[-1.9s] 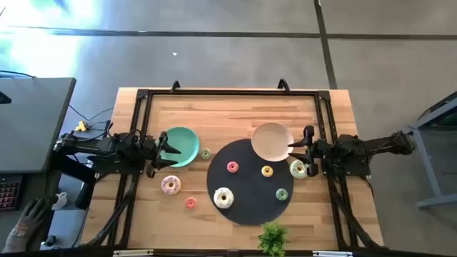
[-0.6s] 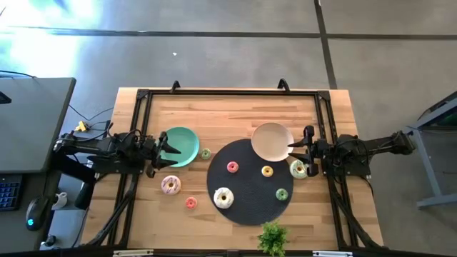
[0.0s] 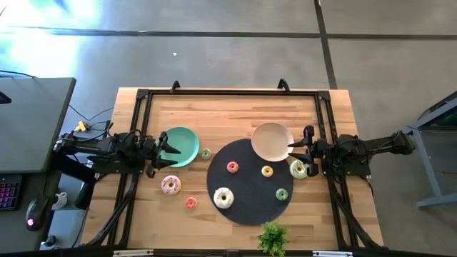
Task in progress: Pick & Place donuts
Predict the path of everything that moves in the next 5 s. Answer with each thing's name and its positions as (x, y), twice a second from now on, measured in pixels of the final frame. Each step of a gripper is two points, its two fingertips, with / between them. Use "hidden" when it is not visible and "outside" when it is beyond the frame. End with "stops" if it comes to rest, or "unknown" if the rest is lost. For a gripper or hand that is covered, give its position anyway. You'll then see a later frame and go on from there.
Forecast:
large green-striped donut: (299, 169) (299, 169) (299, 169) (299, 169) (299, 169) (299, 169) (299, 169) (299, 169) (299, 169) (298, 168) (288, 161)
robot's left gripper: (181, 154)/(178, 163) (181, 154)/(178, 163) (181, 150)/(179, 159) (181, 147)/(179, 155) (178, 150)/(174, 159) (177, 149)/(173, 157) (177, 143)/(174, 151) (173, 133)/(174, 142) (183, 138)/(184, 147) stops
robot's right gripper: (288, 154)/(288, 147) (288, 154)/(288, 147) (288, 154)/(288, 147) (289, 158)/(288, 151) (288, 151)/(288, 144) (290, 141)/(291, 134) (296, 158)/(297, 152) (303, 165)/(305, 159) (303, 167)/(305, 162) (301, 166)/(302, 164) (291, 154)/(291, 153)

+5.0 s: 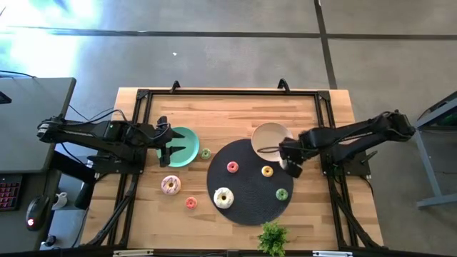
large green-striped donut: (288, 163) (279, 143) (280, 140) (281, 139) (281, 138) stops
large white donut: (224, 198) (224, 198) (224, 198) (224, 198) (224, 198) (224, 198) (224, 200) (224, 201) (255, 147) (266, 134) (270, 134)
robot's right gripper: (293, 157)/(293, 156) (283, 139)/(283, 138) (285, 137)/(285, 133) (281, 135)/(282, 129) (237, 161)/(236, 154) (223, 191)/(221, 184) (224, 196)/(222, 190) (223, 194)/(223, 193) (257, 142)/(257, 142) (266, 129)/(266, 129) (269, 129)/(269, 128)

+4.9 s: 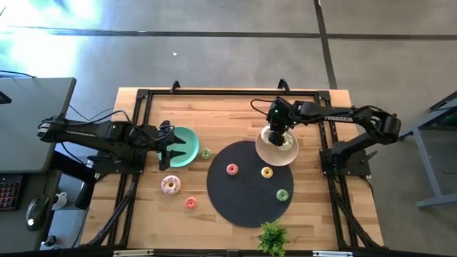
large pink donut: (171, 185) (171, 185) (171, 185) (171, 186) (172, 188) (172, 188) (178, 191) (199, 175) (207, 174) (211, 178) (214, 181)
robot's left gripper: (186, 143)/(186, 153) (186, 144)/(186, 153) (177, 162)/(177, 170) (169, 172)/(169, 180) (171, 174)/(171, 183) (172, 177)/(173, 185) (177, 185)/(177, 186) (203, 165)/(203, 166) (214, 171)/(214, 171) (213, 171)/(213, 171) (217, 174)/(217, 174)
robot's right gripper: (270, 130)/(270, 129) (267, 127)/(269, 122) (246, 136)/(246, 130) (243, 143)/(243, 137) (241, 142)/(241, 136) (241, 143)/(240, 137) (235, 149)/(233, 142) (226, 170)/(223, 167) (223, 173)/(220, 170) (223, 175)/(219, 168) (222, 186)/(216, 181)

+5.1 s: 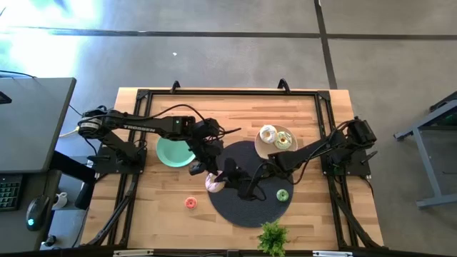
large pink donut: (215, 182) (217, 183) (227, 174) (256, 144) (267, 147) (270, 148) (268, 147) stops
robot's left gripper: (218, 174)/(218, 174) (219, 174)/(219, 174) (222, 166)/(220, 171) (222, 162)/(220, 168) (222, 162)/(221, 167) (222, 159)/(221, 164) (222, 159)/(221, 165) (222, 159)/(221, 165) (201, 152)/(199, 158) (193, 141)/(191, 148) (194, 140)/(193, 147)
robot's right gripper: (220, 186)/(215, 181) (222, 185)/(219, 183) (225, 172)/(225, 171) (263, 144)/(263, 142) (272, 145)/(272, 144) (272, 151)/(271, 148) (273, 150)/(270, 143) (270, 151)/(268, 145) (267, 176)/(265, 167) (269, 184)/(266, 175) (270, 179)/(269, 175)

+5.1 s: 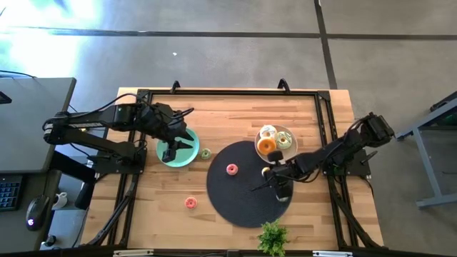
small yellow donut: (267, 172) (239, 161) (202, 143) (185, 144) (183, 150) hidden hidden hidden (182, 151) stops
small light green donut: (206, 153) (206, 153) (206, 153) hidden hidden (206, 153) hidden hidden hidden (194, 150) (186, 150)
robot's left gripper: (194, 140)/(193, 147) (194, 139)/(194, 146) (193, 140)/(192, 146) (190, 140)/(189, 147) (183, 141)/(183, 147) (187, 147)/(188, 153) (206, 155)/(205, 161) (207, 155)/(207, 160) (207, 154)/(207, 154) (200, 146)/(200, 146) (189, 142)/(189, 142)
robot's right gripper: (269, 179)/(268, 175) (240, 164)/(240, 163) (199, 149)/(199, 149) (190, 145)/(190, 144) (191, 145)/(192, 139) (226, 126)/(227, 119) (249, 115)/(251, 108) (248, 118)/(250, 111) (249, 123)/(251, 117) (241, 151)/(241, 144) (235, 158)/(236, 152)

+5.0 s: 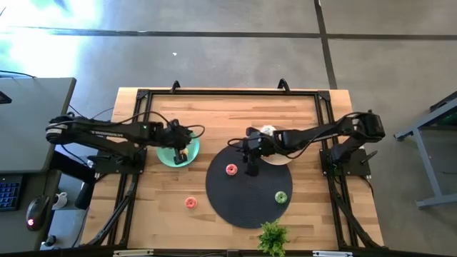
small coral red donut: (191, 203) (191, 203) (191, 203) (191, 203) (191, 203) (189, 196) (171, 155) (170, 149) (172, 151) (174, 154) (177, 155)
robot's left gripper: (189, 142)/(189, 142) (189, 145)/(190, 149) (197, 153)/(198, 157) (195, 191)/(194, 196) (192, 197)/(191, 202) (190, 194)/(190, 194) (171, 147)/(171, 147) (169, 147)/(169, 148) (170, 156)/(171, 156) (172, 155)/(172, 155) (176, 156)/(177, 157)
robot's right gripper: (235, 158)/(236, 152) (232, 162)/(233, 157) (231, 166)/(232, 161) stops

